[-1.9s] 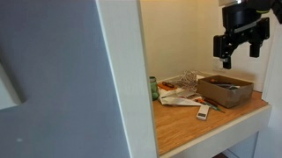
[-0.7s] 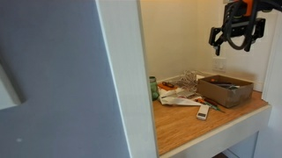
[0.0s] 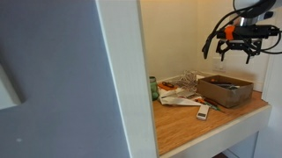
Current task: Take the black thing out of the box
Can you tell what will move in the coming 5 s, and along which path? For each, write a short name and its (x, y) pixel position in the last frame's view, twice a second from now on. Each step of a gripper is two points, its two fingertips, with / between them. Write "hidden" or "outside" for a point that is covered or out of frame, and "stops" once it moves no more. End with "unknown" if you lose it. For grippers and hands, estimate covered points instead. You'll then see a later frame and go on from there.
gripper: (246, 63)/(223, 61) (253, 70)/(233, 66) (254, 71)/(234, 67) (252, 75)/(233, 72) (242, 81)/(234, 79) (239, 85)/(232, 83) (235, 87)/(231, 85) (236, 89)/(231, 87) (234, 88)/(232, 88) (231, 87)/(231, 87) (233, 88)/(227, 86)

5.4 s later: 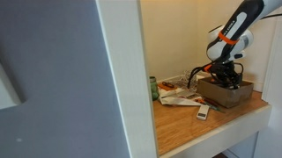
small black tape measure: (232, 90) hidden hidden (228, 83) (222, 82) (215, 85) (210, 87) (199, 95) (195, 101) (193, 105) (192, 108)
gripper: (236, 89)/(227, 86) (236, 91)/(231, 89) (234, 88)/(230, 87) (230, 79)/(226, 78) (224, 78)/(220, 77) (216, 82)/(212, 82) (216, 82)/(212, 82) (197, 92)/(193, 91) (194, 99)/(190, 99) (195, 99)/(190, 99) (193, 104)/(189, 104)

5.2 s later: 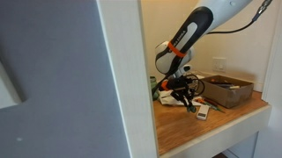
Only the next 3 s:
small black tape measure: (192, 109) (189, 112) stops
gripper: (191, 105)/(187, 106) (187, 108)/(183, 109) (189, 107)/(180, 108) (185, 100)/(171, 103) (187, 86)/(171, 89) (197, 79)/(179, 82) (205, 65)/(187, 70)

